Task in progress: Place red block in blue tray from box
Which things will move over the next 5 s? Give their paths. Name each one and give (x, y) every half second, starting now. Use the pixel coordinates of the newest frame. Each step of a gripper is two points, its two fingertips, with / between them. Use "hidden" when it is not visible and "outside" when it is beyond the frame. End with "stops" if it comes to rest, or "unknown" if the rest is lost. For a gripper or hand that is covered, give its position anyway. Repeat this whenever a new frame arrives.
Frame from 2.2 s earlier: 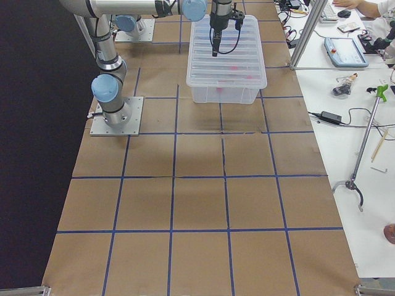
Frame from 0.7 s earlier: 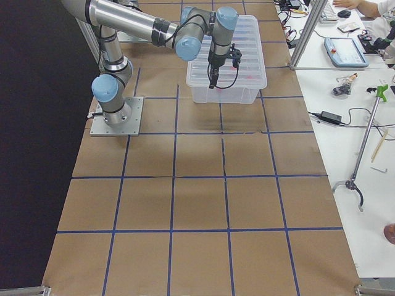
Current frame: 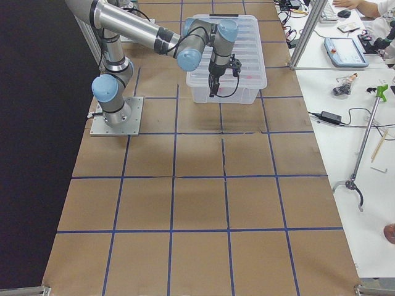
clear plastic box lid: (226, 49) (226, 53) (226, 61) (226, 70) (226, 77) (225, 80) stops
left gripper: (220, 84)/(227, 84) (220, 89)/(228, 89) (221, 98)/(228, 98) (222, 109)/(229, 109) (221, 118)/(228, 118) (219, 119)/(227, 119) (218, 114)/(226, 114) (217, 109)/(225, 109) (218, 81)/(226, 81) (220, 52)/(227, 52) (219, 43)/(226, 43)
right gripper: outside outside outside outside (209, 9)/(224, 7) (210, 16)/(225, 15) (213, 29)/(227, 29) (216, 42)/(229, 42) (218, 47)/(229, 47) (219, 48)/(228, 48) (219, 40)/(226, 40)

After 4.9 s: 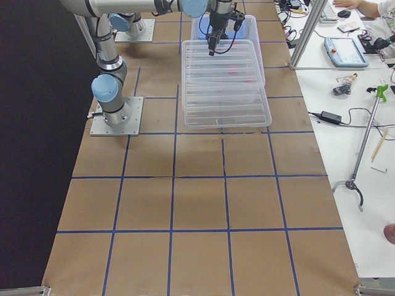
left gripper: (218, 43)/(226, 43) (219, 42)/(226, 42) (219, 42)/(227, 42) (220, 47)/(228, 47) (222, 69)/(230, 69) (219, 90)/(227, 90) (212, 109)/(220, 110) (205, 128)/(213, 129) (203, 129)/(211, 131) (204, 126)/(211, 128) (206, 121)/(214, 123)
right gripper: (219, 41)/(226, 41) (219, 37)/(226, 37) (219, 33)/(226, 33) (219, 28)/(227, 28) (220, 24)/(227, 24) (220, 21)/(227, 21) (220, 19)/(227, 19) (220, 17)/(227, 17) outside outside outside

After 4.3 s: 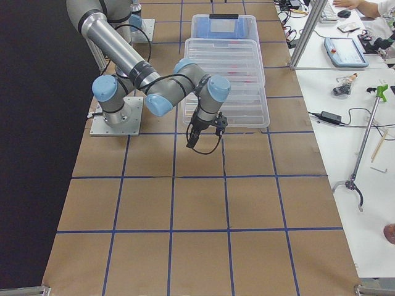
clear plastic box lid: (225, 81) (226, 78) (227, 75) (228, 69) (228, 62) (228, 56) (228, 52) stops
left gripper: (202, 128)/(210, 130) (205, 123)/(212, 125) (208, 118)/(215, 120) (210, 111)/(218, 113) (213, 103)/(221, 104) (216, 94)/(223, 95) (219, 81)/(226, 82) (221, 65)/(229, 66) (224, 49)/(231, 49) (223, 38)/(230, 39) (218, 35)/(226, 36)

